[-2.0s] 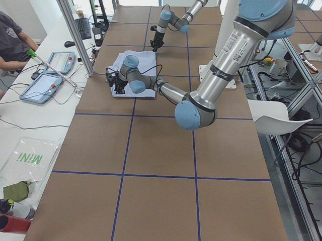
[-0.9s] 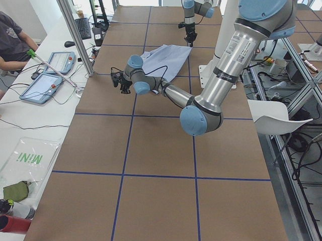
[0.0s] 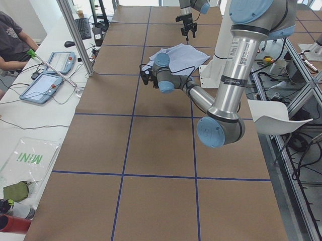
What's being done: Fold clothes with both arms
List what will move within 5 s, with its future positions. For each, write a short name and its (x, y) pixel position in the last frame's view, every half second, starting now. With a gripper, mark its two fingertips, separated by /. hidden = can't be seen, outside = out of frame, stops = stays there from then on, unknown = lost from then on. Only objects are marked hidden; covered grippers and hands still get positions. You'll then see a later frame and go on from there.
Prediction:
light blue shirt: (177, 64) (176, 64) (176, 65) (172, 67) (169, 69) (165, 71) (157, 75) (152, 77) stops
robot's left gripper: (154, 87)/(151, 82) (169, 87)/(166, 82) (169, 89)/(166, 84) (166, 89)/(164, 86) (159, 87)/(159, 87) (137, 87)/(137, 86) (116, 85)/(115, 82) (123, 89)/(122, 82) (127, 91)/(126, 85) stops
robot's right gripper: (189, 42)/(195, 39) (168, 38)/(177, 37) (162, 39)/(171, 39) (161, 40)/(170, 39) (161, 40)/(169, 39) (160, 40)/(168, 40) (159, 42)/(167, 42) (166, 54)/(173, 53) (174, 66)/(180, 63) (176, 68)/(178, 66) (176, 62)/(176, 62)

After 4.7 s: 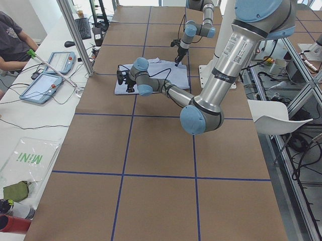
robot's left gripper: (127, 91)/(126, 84) (127, 91)/(126, 84) (128, 91)/(126, 84) (128, 91)/(126, 84) (128, 91)/(126, 85) (128, 91)/(126, 85) (128, 91)/(126, 85) (128, 91)/(126, 84) (128, 90)/(126, 84) (130, 89)/(128, 82) (155, 86)/(152, 79)
robot's right gripper: (176, 65)/(177, 65) (176, 62)/(176, 61) (174, 61)/(175, 60) (176, 63)/(180, 58) (177, 63)/(184, 60) (177, 64)/(183, 61) (177, 65)/(182, 62) (178, 65)/(182, 63) (179, 65)/(180, 64) (180, 64)/(180, 63) (183, 62)/(183, 62)

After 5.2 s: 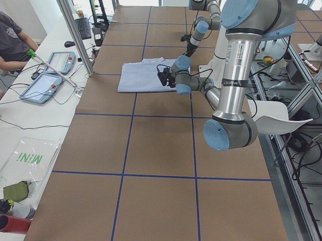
robot's left gripper: (166, 85)/(163, 79) (185, 88)/(181, 82) (191, 89)/(187, 83) (190, 89)/(187, 84) (192, 90)/(188, 86) (194, 91)/(191, 87) (193, 89)/(192, 89) (192, 87)/(192, 87) (191, 80)/(191, 80) (182, 69)/(182, 69) (163, 63)/(163, 63)
robot's right gripper: (184, 62)/(184, 62) (185, 63)/(186, 63) (185, 63)/(186, 63) (185, 63)/(186, 63) (186, 63)/(186, 63) (186, 63)/(186, 63) (185, 63)/(186, 63) (185, 63)/(186, 63) (186, 58)/(186, 58) (181, 49)/(181, 49) (168, 45)/(168, 45)

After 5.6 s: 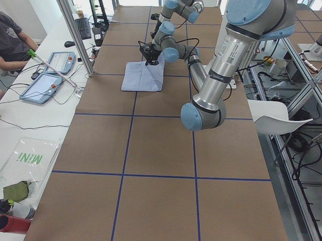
robot's left gripper: (145, 66)/(145, 66) (135, 71)/(135, 71) (124, 83)/(122, 80) (117, 86)/(112, 77) (116, 89)/(115, 78) (111, 106)/(116, 94) (109, 134)/(118, 121) (110, 152)/(120, 137) (112, 154)/(122, 139) stops
robot's right gripper: (153, 46)/(153, 46) (142, 53)/(142, 53) (133, 60)/(134, 59) (120, 52)/(127, 50) (121, 42)/(127, 39) (127, 29)/(131, 25) (137, 13)/(139, 8) (148, 8)/(148, 4) (149, 8)/(149, 4) stops

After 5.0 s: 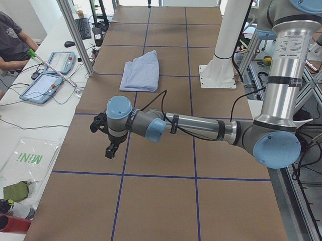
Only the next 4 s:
robot's left gripper: (113, 156)/(122, 141) (116, 159)/(125, 143) stops
robot's right gripper: (151, 9)/(151, 6) (153, 14)/(154, 10) (156, 16)/(157, 12) (154, 13)/(155, 8) (156, 10)/(157, 5) stops

